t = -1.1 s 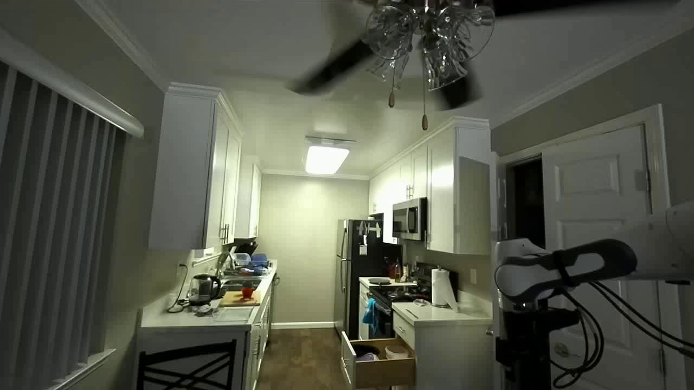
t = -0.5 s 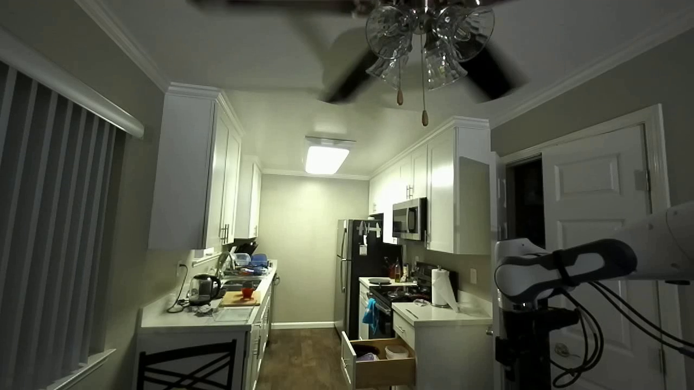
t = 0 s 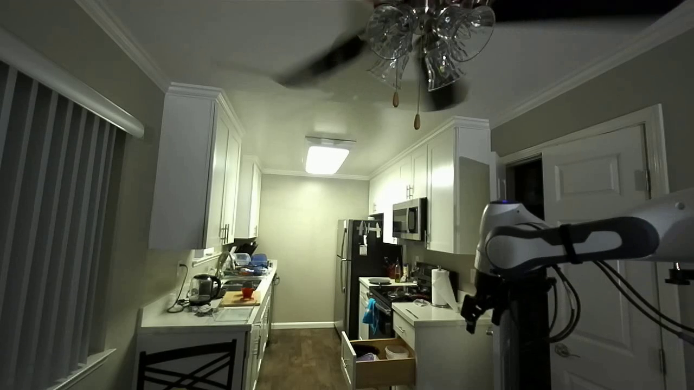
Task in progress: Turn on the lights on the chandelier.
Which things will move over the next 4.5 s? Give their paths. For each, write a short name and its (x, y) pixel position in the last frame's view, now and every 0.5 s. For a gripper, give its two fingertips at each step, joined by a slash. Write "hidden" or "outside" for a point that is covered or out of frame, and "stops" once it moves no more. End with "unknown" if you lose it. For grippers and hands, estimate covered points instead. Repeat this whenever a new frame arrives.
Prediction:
gripper: (494, 324)/(471, 331) (457, 260)/(432, 260) (441, 203)/(416, 197) (443, 195)/(418, 188) (442, 186)/(417, 179) (429, 145)/(406, 139) (429, 129)/(405, 125) (417, 125)/(393, 122) (416, 125)/(393, 123) (409, 125)/(398, 124)

